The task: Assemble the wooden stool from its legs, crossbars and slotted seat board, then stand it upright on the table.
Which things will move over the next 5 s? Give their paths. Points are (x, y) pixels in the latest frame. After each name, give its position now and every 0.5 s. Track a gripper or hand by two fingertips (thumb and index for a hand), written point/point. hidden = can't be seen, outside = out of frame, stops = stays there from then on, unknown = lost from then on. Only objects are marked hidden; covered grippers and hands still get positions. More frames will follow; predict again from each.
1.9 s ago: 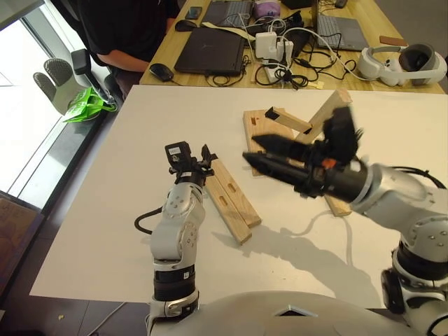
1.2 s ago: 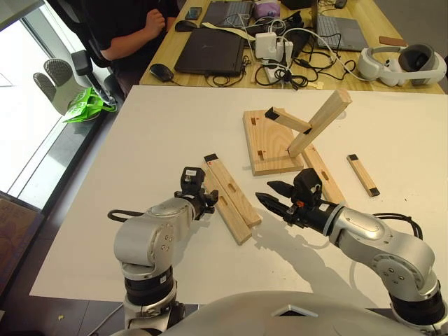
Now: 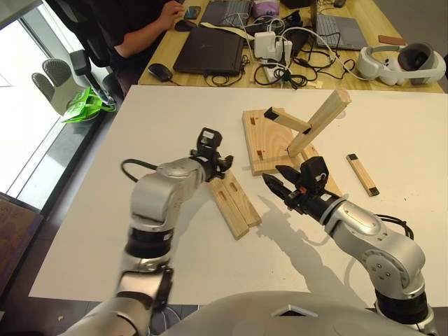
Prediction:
wooden leg marked 4: (223, 198) (223, 196) (224, 175) (225, 166) stops
wooden leg with black tip: (235, 190) (236, 190) (245, 182) (249, 179) stops
left gripper: (212, 151)/(232, 157) (200, 195)/(220, 200) (199, 180)/(218, 184) (197, 164)/(219, 166) (192, 162)/(216, 162) (196, 165)/(219, 166) (207, 163)/(229, 168) (218, 162)/(238, 170) (216, 142)/(239, 147) (214, 134)/(238, 137) (212, 125)/(237, 127)
right gripper: (262, 174)/(276, 166) (269, 175)/(283, 167) (264, 180)/(277, 173) (255, 180)/(270, 171) (303, 188)/(323, 179) (338, 191)/(361, 184) (337, 187)/(359, 180) (335, 183)/(358, 177) (343, 207)/(370, 200) (339, 210)/(359, 204) (335, 213)/(348, 207)
hand on the left: (178, 3)/(184, 8) (192, 9)/(199, 13) (188, 5)/(196, 10) (185, 3)/(191, 8) (179, 5)/(184, 12) (177, 8)/(183, 15) (178, 10)/(185, 17) (179, 12)/(188, 20) outside outside outside

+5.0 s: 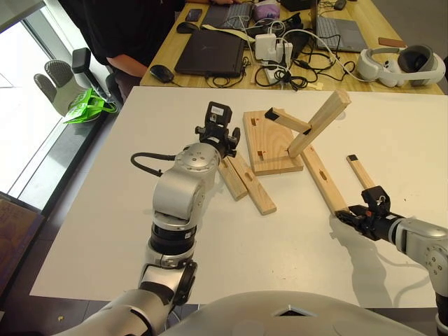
wooden leg marked 3: (323, 178) (320, 152) (317, 126) (326, 131) (326, 131) (326, 131) (348, 82) (370, 33) hidden hidden (274, 215)
left gripper: (212, 125)/(237, 127) (202, 119)/(228, 121) (193, 113)/(218, 114) (178, 107)/(204, 107) (188, 108)/(215, 109) (204, 106)/(230, 108) (198, 104)/(224, 107) (191, 103)/(218, 105) (170, 99)/(196, 101) (137, 89)/(153, 94) (179, 99)/(186, 111)
right gripper: (335, 213)/(348, 207) (358, 138)/(372, 134) (382, 64)/(396, 62) (354, 133)/(364, 131) (344, 135)/(358, 129) (325, 148)/(342, 144) (343, 96)/(366, 92) (362, 44)/(390, 40) outside outside (301, 174)/(321, 193)

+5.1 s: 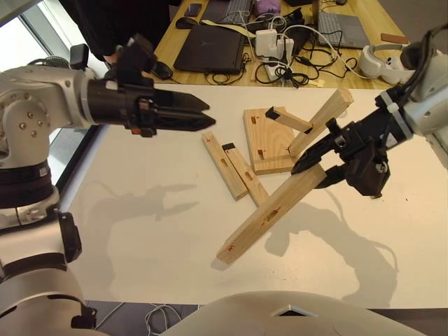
wooden leg marked 3: (272, 213) (255, 174) (258, 167) (253, 165) (248, 162) (244, 160) (220, 137) (197, 115) (200, 99) (219, 94) (225, 103)
left gripper: (209, 107)/(216, 122) (262, 134)/(270, 155) (251, 120)/(264, 135) (250, 122)/(262, 137) (249, 123)/(260, 138) (249, 125)/(258, 140) (212, 106)/(225, 114) (175, 88)/(192, 89) (176, 78)/(193, 74) (199, 73)/(214, 68) (207, 81)/(222, 77)
right gripper: (291, 174)/(313, 188) (258, 136)/(281, 142) (258, 131)/(286, 136) (252, 129)/(279, 134) (245, 126)/(272, 132) (238, 124)/(265, 129) (315, 80)/(341, 84) (393, 35)/(417, 39) (361, 88)/(396, 85) (336, 114)/(374, 106) (330, 117)/(369, 110)

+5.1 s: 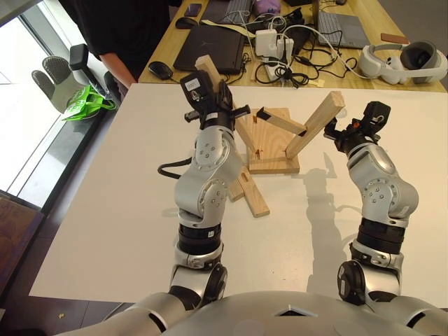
wooden leg: (315, 125) (315, 125) (315, 125) (314, 125) (314, 125) (310, 125) (311, 125) (311, 125) (310, 125) (310, 125) (304, 125)
short crossbar with black ends: (281, 121) (281, 121) (281, 121) (281, 121) (281, 122) (277, 120) (279, 121) (279, 121) (277, 122) (277, 122) (271, 123)
wooden leg marked 3: (226, 105) (232, 109) (234, 116) (241, 118) (238, 114) (242, 103) (215, 115) (238, 107) (236, 113) (230, 118) (234, 118)
wooden leg with black tip: (246, 181) (246, 181) (246, 181) (246, 181) (246, 181) (241, 182) (236, 183) stops
left gripper: (209, 83)/(223, 80) (215, 86)/(230, 83) (216, 94)/(231, 91) (226, 97)/(241, 95) (221, 91)/(236, 88) (230, 82)/(246, 81) (199, 92)/(216, 90) (220, 84)/(236, 81) (218, 93)/(234, 90) (211, 99)/(227, 96) (220, 101)/(236, 100)
right gripper: (329, 118)/(368, 111) (329, 118)/(368, 111) (335, 106)/(373, 100) (345, 72)/(390, 70) (346, 70)/(392, 68) (341, 68)/(387, 65) (343, 67)/(389, 64) (338, 69)/(385, 65) (339, 65)/(386, 60) (339, 64)/(386, 59) (336, 58)/(383, 52)

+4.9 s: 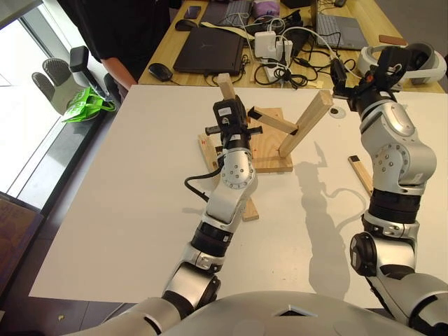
slotted wooden seat board: (265, 140) (259, 146) (255, 148) (252, 152) (251, 155) (251, 157) (254, 153) (257, 150) (260, 148) stops
wooden leg: (306, 124) (299, 131) (292, 136) (282, 143) (273, 151) (266, 160) (280, 145) (293, 133) (301, 125) stops
short crossbar with black ends: (273, 121) (264, 129) (256, 132) (246, 136) (239, 139) (236, 143) (247, 134) (259, 126) (267, 121) stops
wooden leg marked 3: (236, 116) (228, 130) (220, 132) (212, 132) (208, 131) (207, 130) (214, 131) (223, 132) (232, 132) stops
wooden leg marked 4: (216, 167) (211, 168) hidden hidden hidden hidden hidden (195, 167) stops
wooden leg with black tip: (236, 183) (228, 189) (218, 190) (210, 189) (204, 188) (200, 186) stops
left gripper: (221, 97)/(237, 95) (215, 120)/(232, 119) (199, 107)/(216, 104) (175, 95)/(196, 87) (165, 90)/(189, 81) (167, 86)/(193, 79) (156, 80)/(186, 72) (147, 76)/(179, 67) (141, 74)/(173, 65) (141, 74)/(173, 65) (149, 72)/(180, 65)
right gripper: (335, 58)/(382, 53) (340, 55)/(388, 50) (343, 44)/(392, 40) (326, 103)/(369, 112) (288, 157)/(319, 155) (237, 195)/(255, 167) (248, 184)/(269, 154) (266, 175)/(285, 143) (284, 179)/(297, 141) (260, 201)/(269, 160) (249, 121)/(281, 104)
hand on the left: outside outside outside outside outside outside outside outside outside (147, 11)/(152, 3) (168, 9)/(176, 3)

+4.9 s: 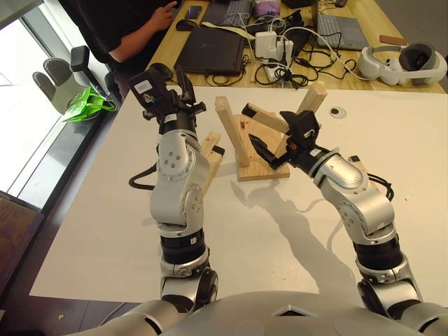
wooden leg: (302, 123) (302, 120) (305, 124) (308, 127) (309, 128) (309, 128) (308, 130) (307, 133) stops
short crossbar with black ends: (268, 119) (273, 118) (272, 124) (270, 130) (270, 132) (271, 137) (271, 140) (269, 143) stops
wooden leg marked 3: (232, 131) (240, 132) (239, 132) (238, 132) (237, 132) (238, 131) (236, 133) (233, 137) (231, 141) stops
left gripper: (147, 72)/(178, 64) (157, 73)/(188, 68) (158, 73)/(190, 68) (160, 73)/(191, 69) (157, 73)/(188, 68) (156, 74)/(186, 68) (146, 79)/(177, 72) (135, 84)/(166, 75) (124, 90)/(155, 79) (111, 123)/(143, 119) (104, 144)/(136, 143)
right gripper: (249, 134)/(280, 112) (253, 71)/(287, 71) (253, 86)/(284, 83) (253, 101)/(281, 95) (249, 109)/(278, 101) (250, 121)/(276, 114) (271, 89)/(301, 84) (298, 44)/(332, 42) (325, 0)/(364, 0) (372, 81)/(408, 80) (400, 129)/(435, 128)
hand on the left: (168, 9)/(176, 3) (169, 10)/(175, 6) (165, 9)/(176, 7) (161, 8)/(176, 8) (166, 10)/(175, 8) (167, 26)/(172, 26) outside outside outside outside outside

